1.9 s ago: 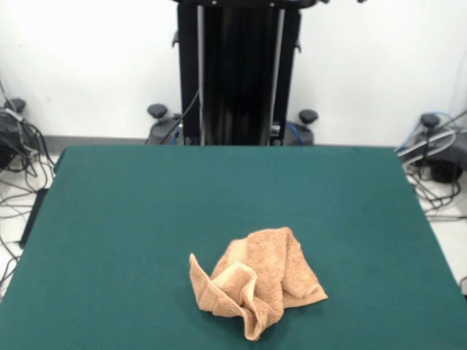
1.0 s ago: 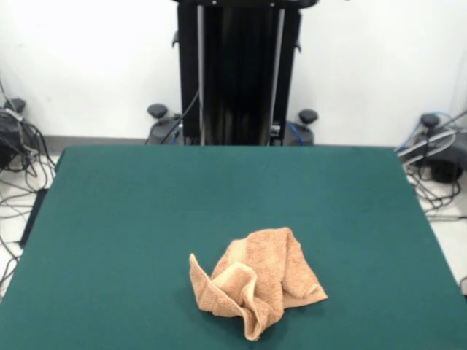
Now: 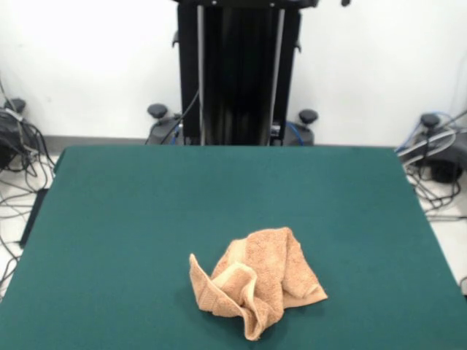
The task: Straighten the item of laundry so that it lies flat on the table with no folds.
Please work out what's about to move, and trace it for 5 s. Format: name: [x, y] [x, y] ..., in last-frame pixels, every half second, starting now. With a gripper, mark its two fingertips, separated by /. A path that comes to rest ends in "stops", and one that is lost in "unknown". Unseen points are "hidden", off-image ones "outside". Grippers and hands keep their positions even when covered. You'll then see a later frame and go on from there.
gripper: [343, 6]/[320, 7] [347, 21]/[322, 23] [346, 41]/[320, 44] [379, 108]/[352, 112] [395, 186]/[365, 192] [393, 205]/[364, 210] [376, 201]/[348, 206] [342, 198]/[312, 202] [304, 199]/[273, 202] [303, 198]/[273, 201] [303, 191]/[275, 195]

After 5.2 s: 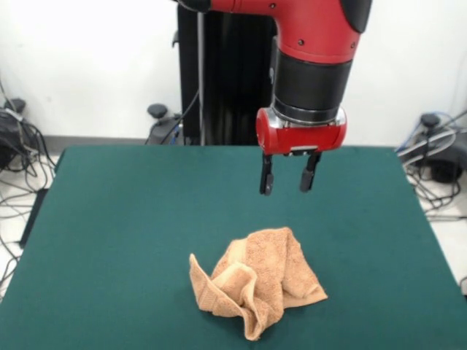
gripper: [303, 190]/[275, 194] [303, 191]/[276, 194] [303, 200]/[276, 204] [306, 210]/[279, 213] [307, 214]/[281, 218] [306, 218]/[282, 223] [305, 219]/[282, 224] [302, 221]/[279, 226] [300, 224]/[278, 229] [291, 231]/[267, 236] [261, 259]/[234, 262]

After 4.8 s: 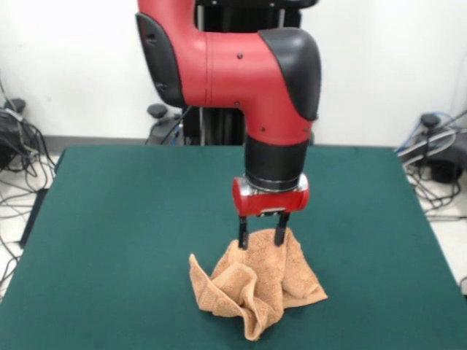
gripper: [277, 245]/[252, 248] [251, 268]/[224, 271] [251, 267]/[225, 269] [261, 267]/[235, 270] [268, 270]/[243, 273] [271, 272]/[247, 275] [270, 273]/[245, 277] [268, 274]/[244, 277] [268, 276]/[244, 279] [268, 279]/[243, 283] [267, 283]/[243, 286]

